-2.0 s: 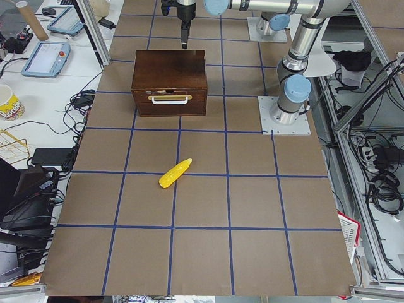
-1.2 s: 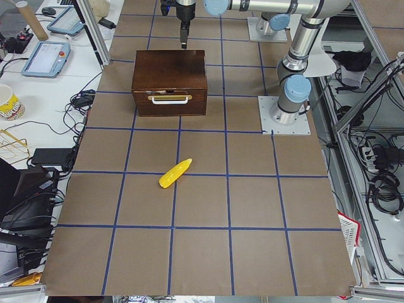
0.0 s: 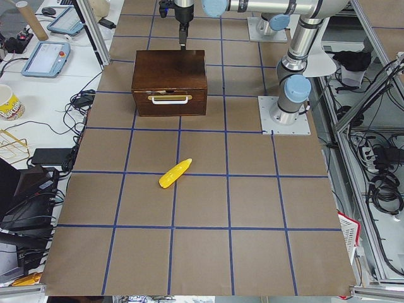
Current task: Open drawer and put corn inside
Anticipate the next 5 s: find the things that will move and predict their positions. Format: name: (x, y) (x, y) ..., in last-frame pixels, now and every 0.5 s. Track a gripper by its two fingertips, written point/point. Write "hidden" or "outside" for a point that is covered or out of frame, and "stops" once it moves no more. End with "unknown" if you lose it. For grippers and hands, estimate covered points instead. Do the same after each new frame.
robot's left gripper: (183, 50)/(186, 38) (179, 66)/(181, 52) (175, 93)/(178, 76) (174, 106)/(176, 88) (172, 112)/(175, 94) (174, 116)/(175, 99) (175, 116)/(176, 98) (174, 118)/(175, 100) stops

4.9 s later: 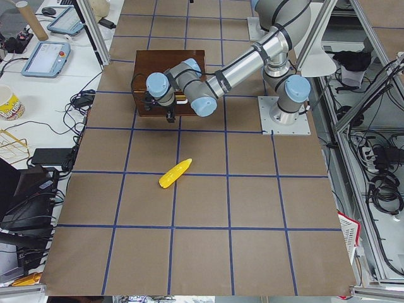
wooden drawer with white handle: (170, 86) (170, 87) (170, 88) (171, 92) (171, 97) (172, 102) (172, 104) stops
robot's left gripper: (174, 119)/(174, 101) (172, 120)/(172, 102) (171, 121)/(170, 104) (172, 126)/(171, 109) (173, 133)/(172, 115) (174, 140)/(173, 122) (175, 143)/(174, 125) (174, 144)/(174, 126) (172, 144)/(172, 125) (173, 160)/(172, 141) (172, 177)/(170, 159)

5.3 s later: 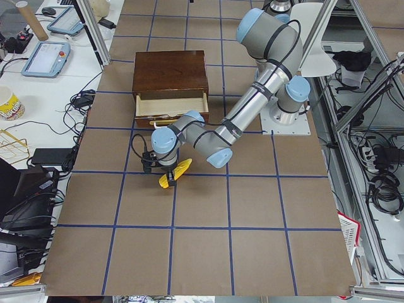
yellow corn cob: (175, 174) (175, 174) (175, 174) (175, 175) (174, 176) (174, 169) (173, 140) (173, 116) (173, 107) (173, 99) (173, 100)
robot's left gripper: (172, 183)/(170, 164) (174, 184)/(171, 166) (174, 183)/(171, 165) (172, 183)/(170, 171) (170, 181)/(169, 175) (169, 175)/(169, 170) (168, 151)/(169, 145) (166, 116)/(167, 111) (167, 100)/(168, 95) (167, 104)/(168, 99) (168, 105)/(168, 100)

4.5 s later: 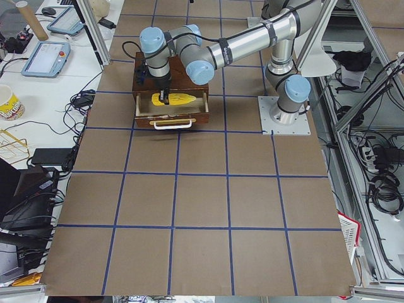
robot's left gripper: (167, 104)/(168, 99) (168, 105)/(168, 100) (168, 107)/(168, 102) (168, 107)/(168, 102) (167, 110)/(167, 94) (167, 101)/(168, 85) (174, 70)/(175, 56) (182, 48)/(184, 36) (184, 45)/(186, 33) (185, 48)/(186, 36) (185, 49)/(187, 37)

